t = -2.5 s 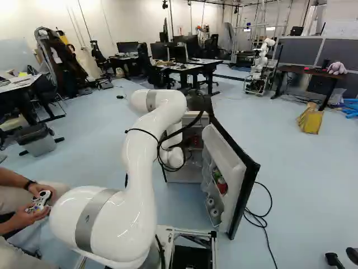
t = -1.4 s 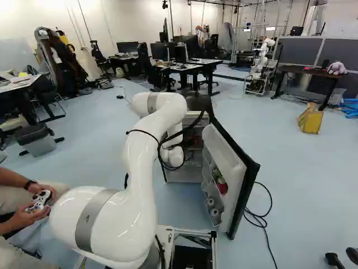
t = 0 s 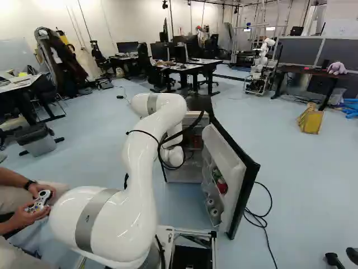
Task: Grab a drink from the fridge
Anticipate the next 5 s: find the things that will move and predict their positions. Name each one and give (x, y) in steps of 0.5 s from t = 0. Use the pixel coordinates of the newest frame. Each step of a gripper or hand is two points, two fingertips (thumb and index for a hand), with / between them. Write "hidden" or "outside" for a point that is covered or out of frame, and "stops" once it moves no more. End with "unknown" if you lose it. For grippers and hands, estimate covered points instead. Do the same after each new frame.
hand on the right: (37, 196)/(54, 194) (37, 196)/(54, 194) (37, 197)/(54, 194) (37, 196)/(54, 194) (43, 193)/(54, 194) (42, 193)/(54, 194) (38, 196)/(54, 194) stops

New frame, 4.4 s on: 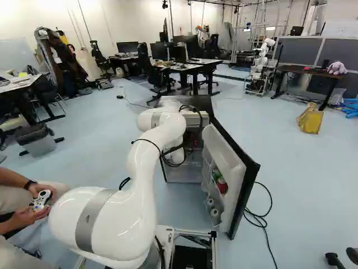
robot gripper: (172, 140)/(189, 140) (172, 140)/(189, 140) (174, 140)/(187, 140) (176, 140)/(184, 140) (176, 140)/(184, 140) (176, 140)/(184, 140) (175, 141)/(183, 141) (175, 142)/(182, 142) (174, 142)/(182, 142) stops

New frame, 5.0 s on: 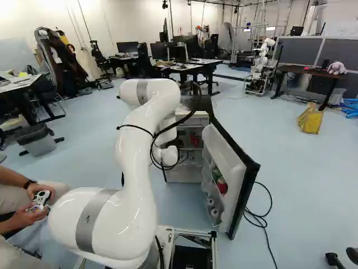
red soda can: hidden hidden hidden hidden (173, 142) (172, 139) (171, 136) (171, 135) (170, 132) (169, 128) (169, 124)
robot gripper: (172, 143)/(180, 143) (170, 143)/(178, 143) (169, 145)/(178, 145) (169, 145)/(177, 145) (168, 143)/(177, 143) (168, 139)/(177, 139) (167, 136)/(176, 136) (166, 135)/(176, 135) (165, 131)/(175, 131) (165, 128)/(174, 128) (165, 124)/(174, 124)
hand on the left: (35, 204)/(47, 208) (26, 206)/(39, 208) (11, 206)/(23, 208) (1, 206)/(10, 208) (0, 206)/(6, 208) outside outside outside outside outside outside
hand on the right: (32, 198)/(54, 194) (25, 198)/(46, 194) (10, 196)/(32, 193) (1, 195)/(20, 193) (0, 195)/(17, 193) outside outside outside outside outside outside

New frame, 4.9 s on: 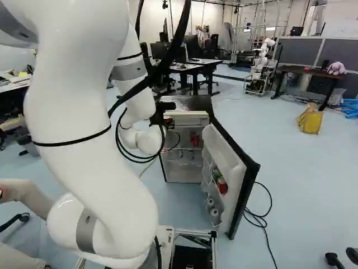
red soda can: (169, 125) (170, 121) (172, 118) (172, 114) (173, 112) (176, 109) (177, 106) (179, 105) stops
robot gripper: (164, 124)/(174, 124) (166, 121)/(175, 121) (167, 117)/(177, 117) (168, 113)/(178, 113) (169, 109)/(179, 109) (171, 106)/(181, 106) (173, 104)/(182, 104) (174, 103)/(184, 103) (176, 101)/(185, 101) stops

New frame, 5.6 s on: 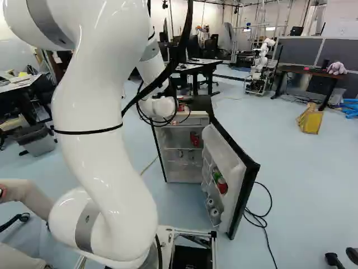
robot gripper: (173, 103)/(189, 103) (171, 103)/(189, 103) (169, 103)/(190, 104) (166, 104)/(191, 105) (175, 101)/(197, 108) (189, 101)/(209, 113) (197, 103)/(218, 117) (205, 106)/(227, 121) (212, 109)/(236, 125) (218, 112)/(243, 131) (225, 115)/(250, 136)

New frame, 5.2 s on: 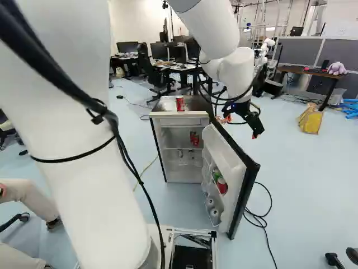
mini fridge door: (228, 174) (228, 174) (228, 174) (228, 174) (228, 174) (228, 174) (228, 174) (225, 175) (222, 176) (219, 176) (219, 176)
robot gripper: (227, 116)/(253, 138) (234, 121)/(259, 143) (240, 127)/(265, 147) (241, 135)/(264, 153) (240, 140)/(263, 158) (240, 141)/(261, 158) (237, 142)/(259, 161) (235, 145)/(257, 164) (233, 146)/(254, 166) (231, 148)/(252, 168) (230, 148)/(250, 169)

